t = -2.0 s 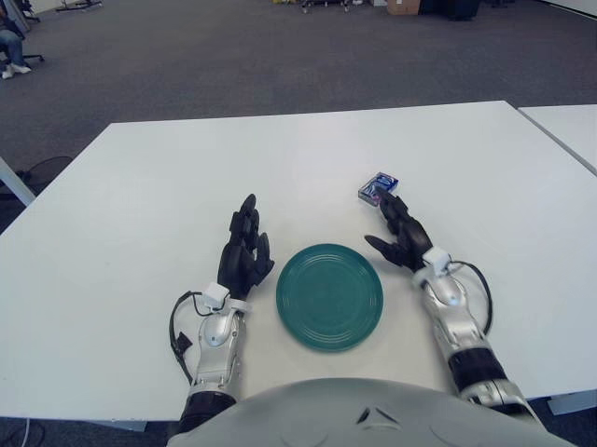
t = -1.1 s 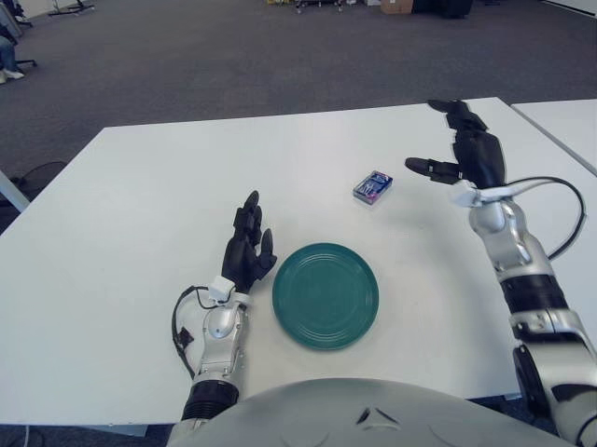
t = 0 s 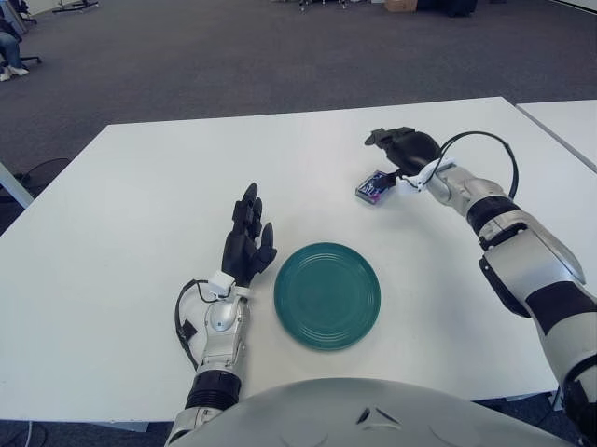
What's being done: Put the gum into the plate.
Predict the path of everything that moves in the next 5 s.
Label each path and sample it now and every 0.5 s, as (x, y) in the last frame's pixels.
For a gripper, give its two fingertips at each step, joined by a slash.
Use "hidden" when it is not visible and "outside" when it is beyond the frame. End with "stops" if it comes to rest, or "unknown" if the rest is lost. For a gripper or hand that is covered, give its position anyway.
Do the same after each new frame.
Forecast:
blue gum pack: (375, 187) (372, 187) (372, 186) (373, 185) (377, 186) (385, 191) (388, 195) (386, 202) stops
right robot gripper: (374, 183)/(366, 143) (381, 219)/(369, 180) (382, 219)/(369, 179) (384, 217)/(370, 178) (392, 217)/(375, 179) (407, 222)/(385, 184) (413, 226)/(388, 187) (413, 230)/(385, 193) (411, 234)/(380, 198) (405, 221)/(382, 183) (400, 202)/(382, 161)

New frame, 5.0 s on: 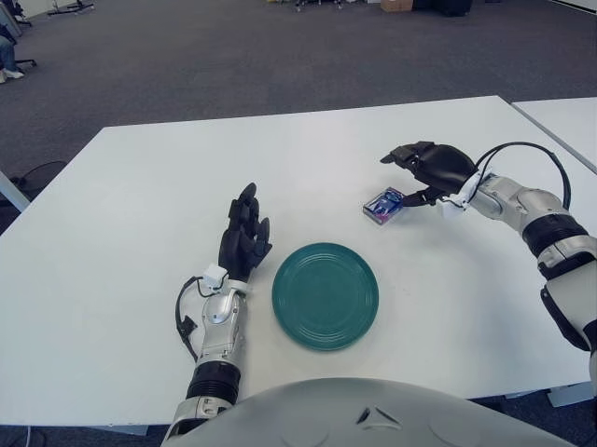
left robot gripper: (266, 219)/(254, 184) (266, 219)/(255, 186) (268, 218)/(255, 186) (272, 219)/(257, 187) (273, 218)/(257, 184) (269, 217)/(255, 183) (265, 216)/(252, 183) (262, 215)/(249, 183) (259, 215)/(246, 183) stops
right robot gripper: (400, 202)/(382, 161) (396, 199)/(379, 155) (390, 204)/(369, 159) (385, 213)/(362, 169) (386, 220)/(361, 179) (387, 234)/(363, 194) (388, 235)/(364, 197) (387, 234)/(366, 199) (386, 234)/(367, 199) (385, 234)/(367, 199) (381, 231)/(370, 201)

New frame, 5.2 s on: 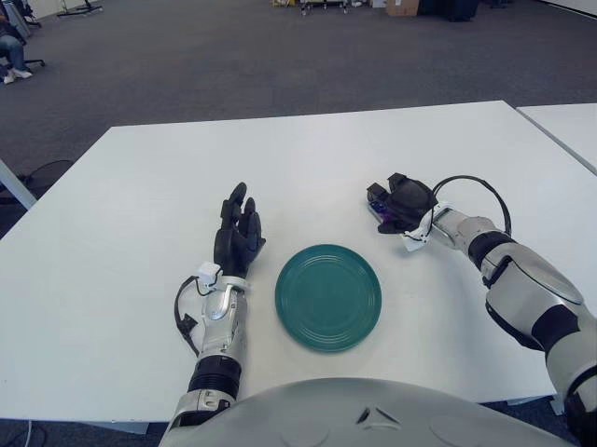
blue gum pack: (390, 207) (390, 210) (382, 213) (372, 206) (364, 157) (351, 157) (339, 191) (332, 225) (332, 250) (333, 277) (330, 286)
right robot gripper: (379, 230)/(371, 201) (377, 231)/(370, 201) (372, 235)/(361, 206) (366, 230)/(350, 200) (360, 183)/(339, 150) (351, 185)/(325, 152) (345, 219)/(312, 190) (346, 253)/(302, 231) (348, 277)/(301, 255) (351, 304)/(301, 282) (349, 312)/(298, 289)

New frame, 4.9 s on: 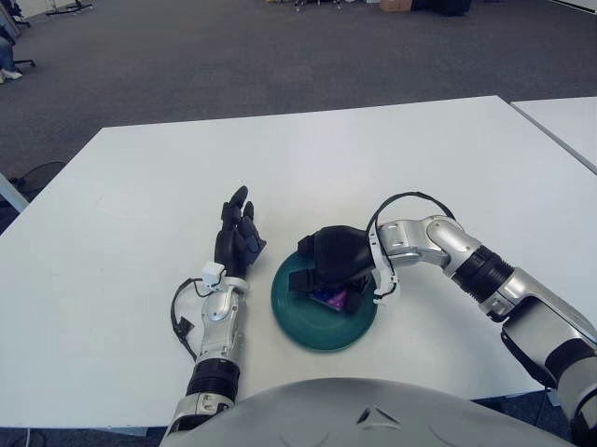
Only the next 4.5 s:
left robot gripper: (246, 217)/(245, 187) (244, 218)/(243, 189) (244, 218)/(243, 188) (245, 218)/(245, 189) (246, 216)/(244, 189) (247, 206)/(234, 191) (236, 205)/(220, 191) (236, 202)/(217, 190) (243, 204)/(227, 190) (247, 209)/(234, 194)
right robot gripper: (350, 310)/(298, 287) (345, 318)/(295, 297) (345, 316)/(294, 300) (343, 314)/(291, 299) (344, 312)/(289, 295) (355, 302)/(285, 279) (348, 294)/(275, 266) (348, 260)/(280, 218) (353, 204)/(314, 158) (369, 181)/(370, 158)

